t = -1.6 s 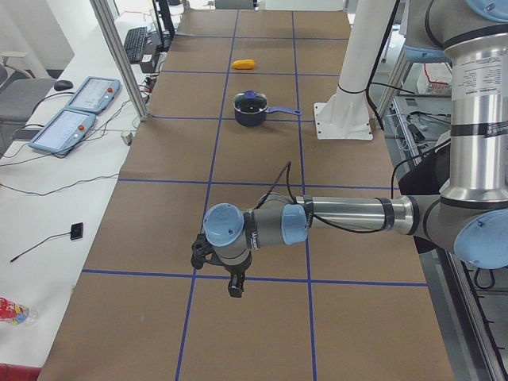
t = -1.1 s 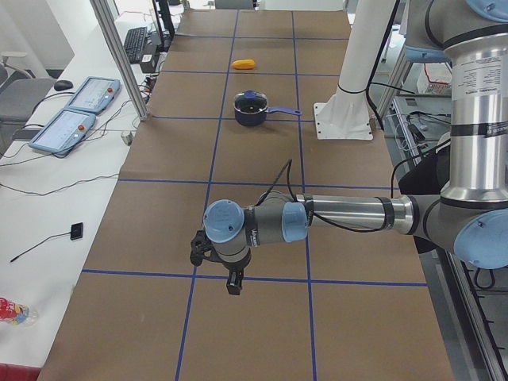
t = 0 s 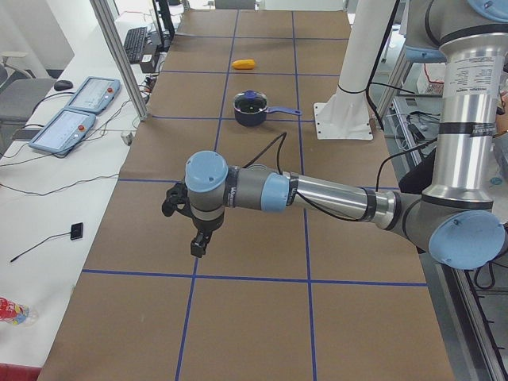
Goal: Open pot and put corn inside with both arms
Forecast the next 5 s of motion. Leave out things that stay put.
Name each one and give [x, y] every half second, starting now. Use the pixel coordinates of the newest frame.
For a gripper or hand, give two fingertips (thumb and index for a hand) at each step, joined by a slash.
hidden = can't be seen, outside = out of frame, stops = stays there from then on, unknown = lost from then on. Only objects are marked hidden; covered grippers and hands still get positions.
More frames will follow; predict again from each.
human hand: outside outside [502, 98]/[475, 83] [502, 98]/[475, 83] [502, 98]/[474, 83] [500, 97]/[472, 83] [497, 95]/[470, 83] [491, 89]/[465, 77] [481, 76]/[456, 64] outside outside
robot's left gripper: [204, 253]/[217, 226] [186, 231]/[203, 207] [181, 181]/[198, 162] [205, 136]/[213, 118] [227, 109]/[231, 94] [238, 90]/[239, 77] [241, 95]/[241, 83] [246, 98]/[246, 87] [249, 101]/[249, 89] stops

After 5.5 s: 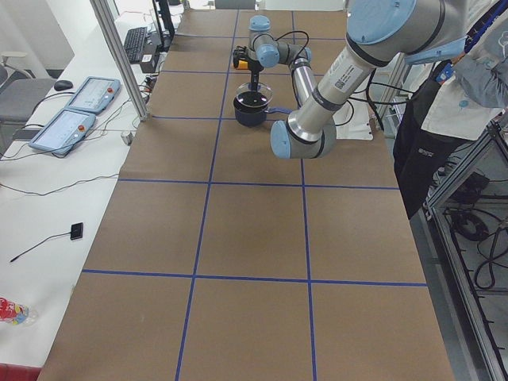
glass lid with blue knob: [254, 94] [257, 104] [251, 138] [249, 172] [256, 192] [263, 212] stops
robot's left gripper: [253, 94]/[254, 85] [255, 104]/[258, 94] [242, 132]/[249, 124] [245, 175]/[253, 165] [257, 206]/[266, 195] [260, 214]/[269, 202] [254, 216]/[266, 199] [230, 225]/[243, 207] [215, 259]/[229, 235] [217, 276]/[229, 249] [218, 277]/[229, 250]
robot's right gripper: outside outside [238, 0]/outside [238, 1]/outside [238, 1]/outside [238, 1]/outside [238, 1]/outside [238, 4]/outside [239, 13]/[236, 5] [244, 32]/[243, 24] [244, 56]/[243, 48]

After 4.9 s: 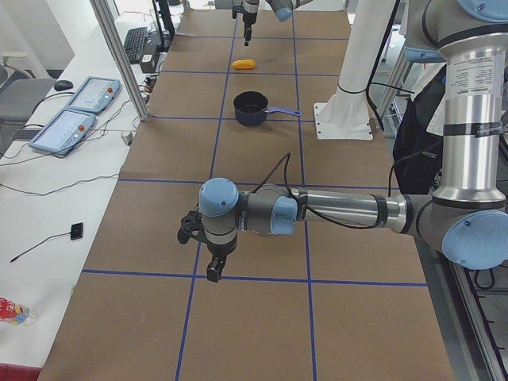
yellow corn cob: [244, 64] [244, 64] [244, 64] [244, 64] [241, 68] [238, 71] [238, 78] [245, 94] [252, 109] stops
robot's left gripper: [218, 277]/[229, 250] [219, 278]/[230, 251] [219, 279]/[230, 252] [219, 279]/[230, 252] [219, 279]/[230, 252] [219, 279]/[230, 252] [221, 280]/[232, 253] [222, 281]/[233, 254] [224, 283]/[234, 255] [225, 284]/[235, 257] [233, 281]/[241, 253]
robot's right gripper: [246, 53]/[245, 44] [242, 64]/[241, 55] [243, 67]/[242, 59] [243, 71]/[242, 64] [241, 69]/[240, 65] [233, 73]/[233, 70] [238, 88]/[239, 84] [243, 97]/[245, 92] [242, 98]/[246, 88] [227, 78]/[231, 69] [220, 45]/[219, 35]

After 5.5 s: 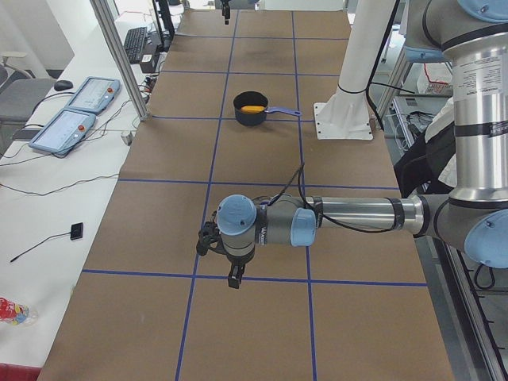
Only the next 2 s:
robot's right gripper: [231, 22]/[228, 14] [250, 11]/[248, 3] [257, 10]/[256, 3] stops

